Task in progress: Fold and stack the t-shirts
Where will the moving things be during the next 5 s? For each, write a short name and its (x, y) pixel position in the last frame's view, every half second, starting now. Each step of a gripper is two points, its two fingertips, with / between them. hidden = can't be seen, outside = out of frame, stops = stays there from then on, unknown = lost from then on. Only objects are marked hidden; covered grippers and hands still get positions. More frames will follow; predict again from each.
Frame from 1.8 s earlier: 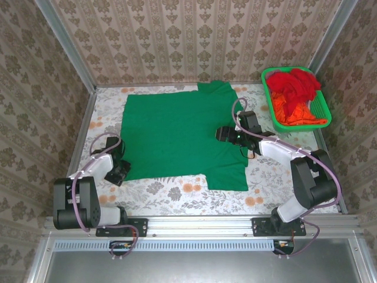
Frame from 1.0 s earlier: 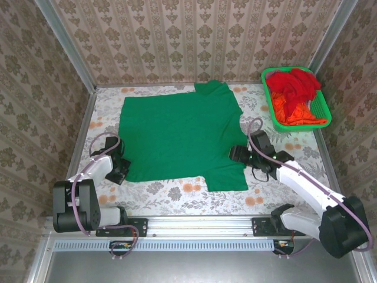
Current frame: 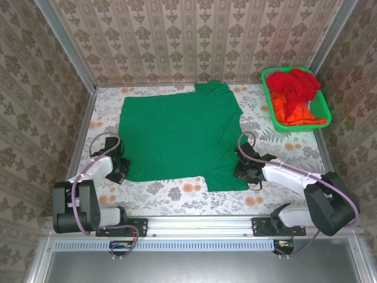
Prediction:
green t-shirt: (184, 137) (183, 134) (183, 130) (183, 125) (183, 122) (183, 120) (183, 118) (183, 118) (183, 118) (183, 120) (187, 132)
robot's left gripper: (123, 174)/(123, 174) (123, 173)/(123, 173) (121, 164)/(121, 163) (120, 150)/(120, 150) (121, 144)/(121, 144) (120, 140)/(120, 140) (119, 134)/(119, 134) (120, 130)/(120, 130) (120, 140)/(129, 124) (128, 137)/(139, 122) (130, 149)/(141, 134)
robot's right gripper: (238, 174)/(244, 176) (244, 173)/(244, 173) (243, 148)/(243, 148) (234, 131)/(234, 131) (235, 122)/(235, 122) (232, 115)/(233, 115) (231, 108)/(231, 108) (232, 111)/(232, 111) (223, 111)/(237, 116) (217, 120)/(228, 124) (222, 139)/(235, 144)

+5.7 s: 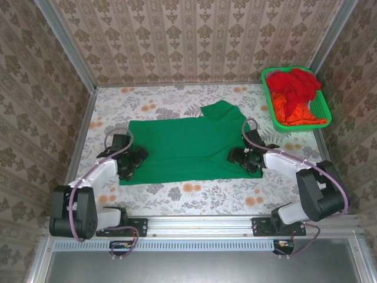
robot's left gripper: (132, 173)/(145, 157) (135, 164)/(144, 149) (133, 174)/(142, 158) (131, 173)/(142, 157) (131, 162)/(139, 146) (127, 150)/(134, 133) (136, 153)/(145, 138) (134, 156)/(145, 140) (122, 129)/(130, 119) (126, 130)/(132, 125) (128, 130)/(129, 130)
robot's right gripper: (231, 159)/(243, 166) (229, 159)/(242, 165) (229, 158)/(242, 164) (228, 158)/(241, 164) (228, 157)/(241, 164) (228, 157)/(241, 163) (224, 150)/(237, 155) (228, 156)/(242, 160) (219, 132)/(232, 136) stops

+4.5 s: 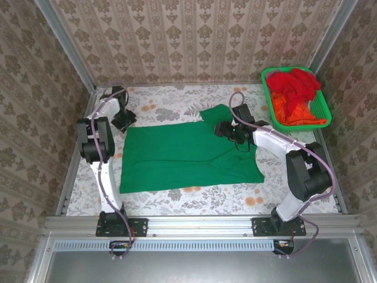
robot's right gripper: (218, 132)/(230, 136) (217, 130)/(230, 135) (231, 103)/(240, 106) (236, 109)/(242, 110) (231, 109)/(237, 111) (230, 110)/(234, 111) (230, 107)/(232, 108) (231, 108)/(231, 108) (234, 99)/(234, 99) stops

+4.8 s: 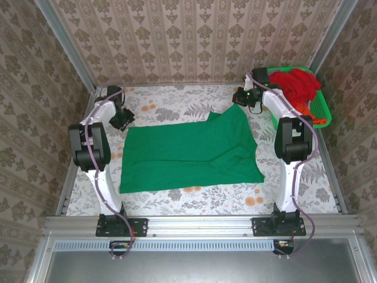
green t-shirt: (192, 153) (192, 153) (192, 153) (191, 154) (191, 156) (191, 162) (191, 167) stops
robot's left gripper: (126, 128)/(130, 124) (128, 130)/(131, 127) (130, 128)/(131, 128) (127, 120)/(127, 120) (125, 133)/(125, 133) (123, 147)/(123, 147) (122, 156)/(122, 155) (121, 160)/(121, 159) (125, 170)/(125, 170) (124, 179)/(129, 174) (134, 159)/(149, 149)
robot's right gripper: (234, 100)/(234, 100) (234, 100)/(234, 100) (234, 101)/(234, 101) (236, 104)/(236, 104) (241, 113)/(241, 113) (247, 128)/(247, 128) (250, 140)/(250, 140) (252, 151)/(252, 151) (252, 162)/(252, 162) (247, 162)/(257, 166) (232, 156)/(246, 158)

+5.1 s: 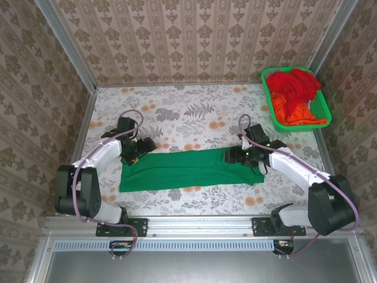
green t-shirt: (191, 169) (191, 169) (191, 169) (191, 169) (191, 169) (191, 169) (191, 170) (191, 170) (191, 167) (184, 156) (176, 147)
robot's left gripper: (138, 159)/(153, 149) (137, 173)/(151, 164) (133, 181)/(148, 170) (133, 179)/(148, 169) (134, 176)/(149, 166) (159, 152)/(176, 147) (164, 177)/(181, 172) (153, 181)/(169, 174) (143, 186)/(158, 176) (155, 181)/(170, 173) (147, 172)/(163, 164)
robot's right gripper: (227, 158)/(240, 161) (222, 156)/(235, 158) (217, 156)/(225, 156) (216, 155)/(216, 155) (203, 159)/(215, 154) (217, 153)/(232, 153) (212, 152)/(226, 152) (201, 168)/(208, 167) (208, 166)/(214, 167) (189, 137)/(195, 137) (186, 131)/(196, 132)

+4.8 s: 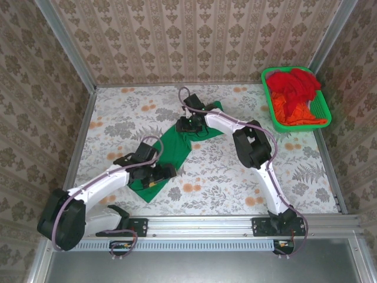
green t-shirt: (176, 147) (177, 147) (179, 147) (182, 143) (183, 142) (183, 142) (183, 142) (183, 142) (185, 138) (186, 131) (187, 125)
robot's left gripper: (157, 182)/(173, 175) (142, 178)/(158, 170) (157, 187)/(174, 184) (180, 182)/(197, 183) (170, 157)/(187, 156) (146, 140)/(162, 143) (140, 148)/(154, 161) (139, 150)/(152, 165) (143, 147)/(155, 164) stops
robot's right gripper: (179, 129)/(187, 130) (203, 124)/(210, 128) (195, 111)/(202, 117) (183, 100)/(190, 106) (182, 99)/(198, 103) (197, 129)/(214, 122) (180, 192)/(184, 172) (180, 193)/(180, 187) (188, 187)/(188, 187) (189, 145)/(189, 145) (185, 131)/(185, 131)

